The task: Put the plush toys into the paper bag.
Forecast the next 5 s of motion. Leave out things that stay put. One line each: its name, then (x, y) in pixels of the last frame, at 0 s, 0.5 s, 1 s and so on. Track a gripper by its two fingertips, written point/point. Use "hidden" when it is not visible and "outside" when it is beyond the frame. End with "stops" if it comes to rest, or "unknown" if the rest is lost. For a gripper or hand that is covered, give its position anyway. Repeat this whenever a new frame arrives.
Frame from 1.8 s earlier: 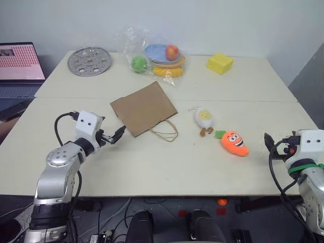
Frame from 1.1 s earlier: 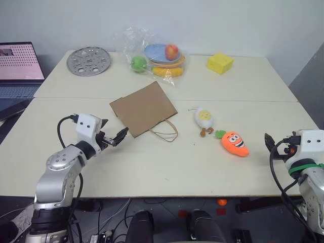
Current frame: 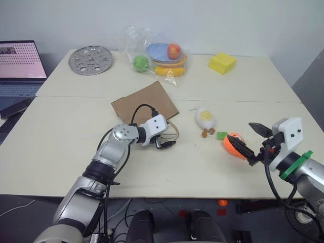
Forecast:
orange carrot plush toy: (233, 143) (233, 143) (233, 143) (233, 143) (233, 143) (233, 143) (233, 143) (233, 143) (233, 143) (233, 143) (227, 139)
left gripper: (168, 125)/(176, 142) (168, 116)/(174, 127) (169, 107)/(171, 111) (170, 102)/(171, 104) (160, 86)/(161, 88) (140, 53)/(142, 55) (143, 59)/(144, 61) (154, 78)/(155, 80) (157, 83)/(158, 85) stops
right gripper: (227, 135)/(249, 124) (211, 132)/(228, 122) (196, 129)/(207, 121) (172, 125)/(179, 119) (157, 129)/(161, 125) (155, 131)/(159, 127) (159, 123)/(162, 120) (179, 117)/(184, 113) (215, 142)/(228, 134) (229, 152)/(245, 143) (228, 143)/(236, 137)

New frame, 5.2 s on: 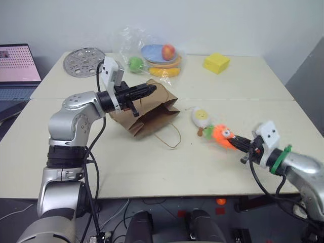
orange carrot plush toy: (222, 136) (181, 117) (162, 113) (153, 116) (154, 118) (152, 118) (152, 118) (152, 118) (152, 118) (150, 116) (148, 115)
white egg plush toy: (204, 120) (204, 120) (204, 120) (204, 120) (204, 120) (204, 120) (203, 119) (191, 122) (174, 119) (164, 109) (160, 107)
left gripper: (155, 86)/(156, 88) (163, 84)/(164, 86) (170, 85)/(171, 87) (172, 84)/(173, 86) (168, 84)/(169, 86) (166, 85)/(167, 87) (165, 84)/(166, 86) (164, 83)/(165, 85) (165, 84)/(166, 86) (167, 87)/(168, 89) (169, 89)/(170, 91)
right gripper: (227, 140)/(231, 136) (185, 120)/(188, 116) (162, 116)/(166, 112) (154, 118)/(162, 111) (168, 120)/(184, 110) (196, 125)/(210, 118) (202, 124)/(207, 122) (193, 128)/(198, 125) (176, 124)/(180, 121) (164, 112)/(169, 109) (158, 110)/(166, 105)

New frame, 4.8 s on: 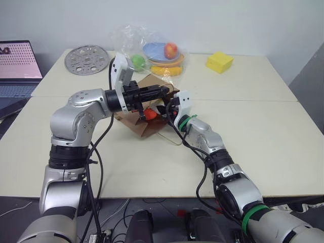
brown paper bag: (148, 105) (148, 108) (148, 108) (148, 108) (149, 110) (151, 112) (153, 118) (145, 117) stops
orange carrot plush toy: (147, 113) (149, 117) (149, 117) (149, 117) (151, 113) (153, 109) hidden hidden (137, 111) (140, 110) (141, 109)
white egg plush toy: (159, 106) (160, 110) (161, 111) (163, 111) (159, 105) (156, 99) (150, 105) hidden (145, 105) stops
left gripper: (169, 89)/(170, 91) (170, 89)/(171, 91) (171, 89)/(172, 91) (171, 89)/(172, 91) (164, 77)/(165, 79) (156, 66)/(157, 68) (149, 66)/(150, 68) (142, 64)/(143, 66) (120, 76)/(134, 87) (115, 106)/(137, 117) (120, 121)/(144, 129)
right gripper: (157, 107)/(163, 105) (159, 115)/(171, 104) (170, 141)/(183, 128) (163, 151)/(176, 137) (164, 121)/(172, 113) (165, 92)/(168, 88) (157, 90)/(159, 88) (142, 90)/(144, 87) (145, 97)/(157, 78) (164, 102)/(175, 79) (177, 112)/(184, 90)

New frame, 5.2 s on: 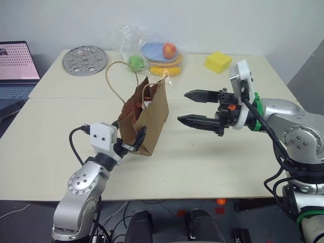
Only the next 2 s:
brown paper bag: (144, 117) (146, 115) (160, 118) (182, 122) (199, 126)
left gripper: (120, 120)/(145, 127) (129, 126)/(140, 129) (141, 122)/(147, 126) (159, 115)/(164, 123) (172, 101)/(174, 115)
right gripper: (177, 118)/(184, 95) (180, 115)/(188, 93) (193, 115)/(203, 93) (215, 116)/(227, 95) (233, 119)/(247, 99)

